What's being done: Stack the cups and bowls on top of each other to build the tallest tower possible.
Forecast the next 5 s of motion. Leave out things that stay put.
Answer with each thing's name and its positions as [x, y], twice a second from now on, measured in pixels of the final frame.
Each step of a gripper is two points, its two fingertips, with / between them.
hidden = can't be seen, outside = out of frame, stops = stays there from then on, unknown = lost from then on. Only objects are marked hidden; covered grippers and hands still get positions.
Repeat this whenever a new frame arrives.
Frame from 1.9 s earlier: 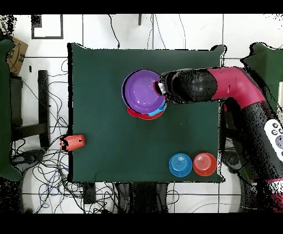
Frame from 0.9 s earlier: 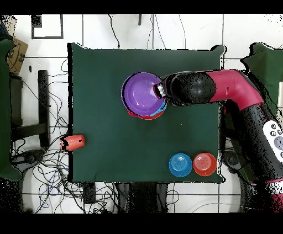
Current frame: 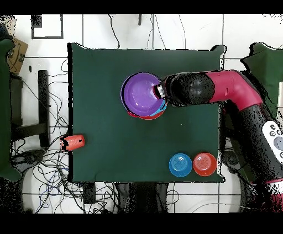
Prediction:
gripper: [160, 85]/[160, 85] [161, 85]/[161, 85] [161, 86]/[161, 86] [161, 86]/[161, 86] [161, 86]/[161, 86] [161, 86]/[161, 86] [160, 86]/[160, 86] [157, 88]/[165, 84] stops

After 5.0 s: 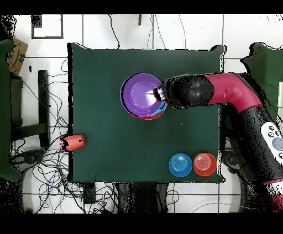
gripper: [156, 90]/[165, 86] [156, 91]/[165, 87] [157, 91]/[165, 87] [157, 92]/[166, 88] [160, 92]/[169, 88] [168, 96]/[178, 92] [179, 106]/[189, 102] [180, 110]/[189, 105] [178, 108]/[187, 103] [177, 106]/[186, 101] [179, 106]/[188, 101]

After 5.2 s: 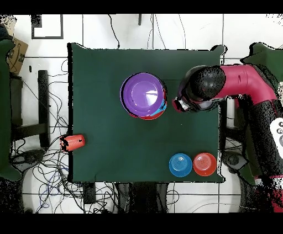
gripper: [181, 108]/[189, 103] [183, 111]/[191, 106] [185, 115]/[192, 110] [184, 120]/[192, 115] [185, 126]/[193, 121] [187, 129]/[195, 124] [187, 129]/[195, 124] [187, 131]/[195, 126] [187, 131]/[194, 126] [184, 126]/[192, 121] [184, 125]/[191, 120]

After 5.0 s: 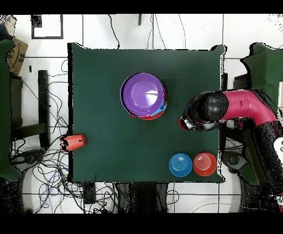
gripper: [184, 125]/[191, 120] [185, 127]/[192, 122] [185, 129]/[192, 124] [188, 130]/[196, 125] [194, 136]/[202, 132] [191, 141]/[199, 137] [183, 143]/[191, 140] [178, 146]/[186, 143] [179, 148]/[187, 145] [180, 152]/[188, 150] [180, 155]/[188, 153]

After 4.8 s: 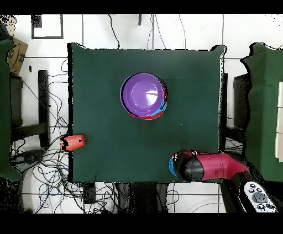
small red bowl: hidden [205, 164] [205, 164] [205, 164] [205, 164] [205, 164] [205, 164] [205, 164] [205, 163] [205, 159] [204, 153]
gripper: [180, 154]/[188, 152] [181, 155]/[189, 154] [184, 158]/[192, 157] [186, 162]/[194, 161] [187, 163]/[195, 161] [186, 163]/[194, 161] [185, 163]/[193, 162] [186, 162]/[194, 161] [187, 161]/[194, 160] [191, 161]/[193, 160] [190, 158]/[192, 158]

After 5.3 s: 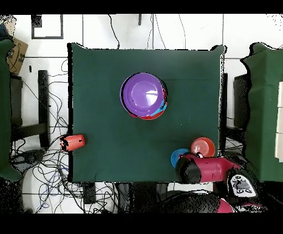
small blue bowl: [182, 160] [187, 152] [191, 149] [193, 146] [189, 143] [182, 140] [175, 138] [173, 138] [173, 141] [169, 145] [163, 150]
small red bowl: [203, 149] [212, 150] [219, 148] [221, 145] [217, 141] [210, 137] [203, 134] [201, 134] [199, 136] [193, 138] [185, 143]
gripper: [192, 154]/[193, 154] [199, 150]/[199, 150] [205, 148]/[205, 148] [207, 144]/[207, 144] [203, 142]/[203, 142] [196, 137]/[196, 137] [190, 134]/[190, 134] [188, 135]/[188, 135] [187, 137]/[187, 137] [182, 141]/[182, 141] [173, 146]/[173, 146]

